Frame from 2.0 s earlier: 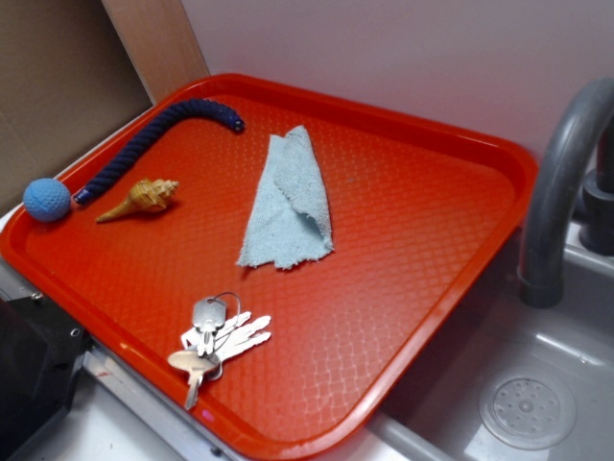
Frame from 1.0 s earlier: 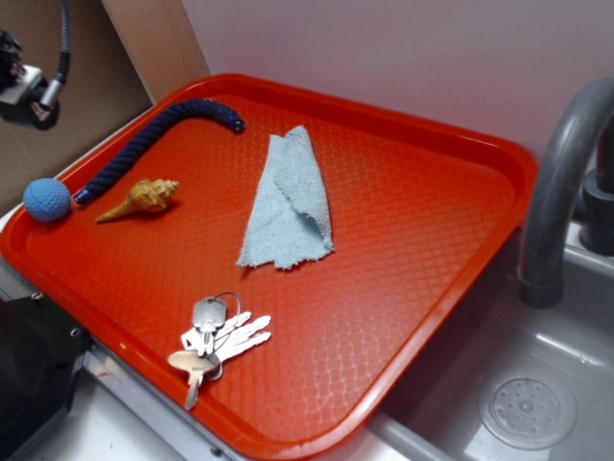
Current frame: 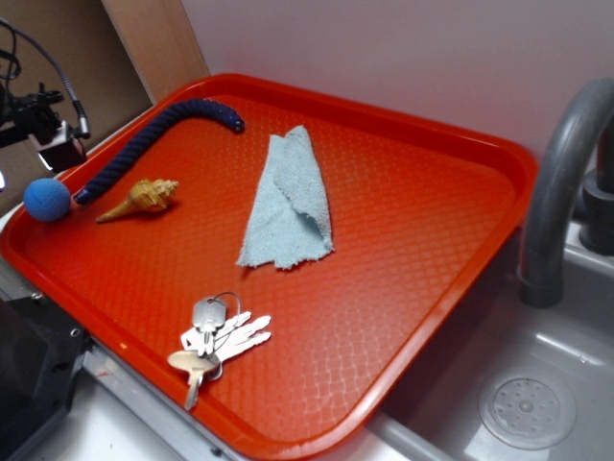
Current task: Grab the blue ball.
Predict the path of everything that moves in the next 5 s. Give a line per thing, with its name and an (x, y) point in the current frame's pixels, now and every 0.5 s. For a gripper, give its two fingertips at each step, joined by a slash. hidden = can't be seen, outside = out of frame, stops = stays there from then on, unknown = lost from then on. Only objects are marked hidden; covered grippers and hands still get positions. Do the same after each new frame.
blue ball: (47, 200) (47, 200) (47, 200) (49, 206) (47, 209) (39, 209) (49, 198) (39, 202) (30, 188) (39, 197) (37, 218)
robot's right gripper: (2, 178)/(70, 156) (19, 175)/(82, 156) (35, 172)/(79, 162) (49, 174)/(72, 170) (31, 170)/(49, 167) (34, 147)/(51, 143) (34, 157)/(60, 153) (29, 181)/(86, 172) (38, 178)/(100, 172) (50, 182)/(94, 179) (39, 200)/(66, 200)

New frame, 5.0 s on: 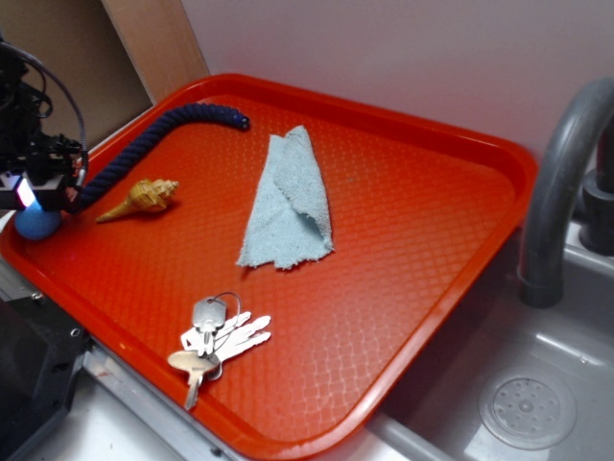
blue ball: (37, 218) (34, 225) (33, 225) (36, 223) (40, 222) (40, 227) (41, 230) (48, 231) (56, 225) (57, 215) (56, 212)
robot's right gripper: (39, 200)/(66, 200) (32, 205)/(49, 205) (28, 202)/(47, 201) (13, 197)/(55, 197) outside/(62, 200) outside/(62, 220) (15, 226)/(78, 229) (30, 232)/(91, 236) (49, 217)/(110, 220) (56, 198)/(117, 200) (60, 198)/(108, 201)

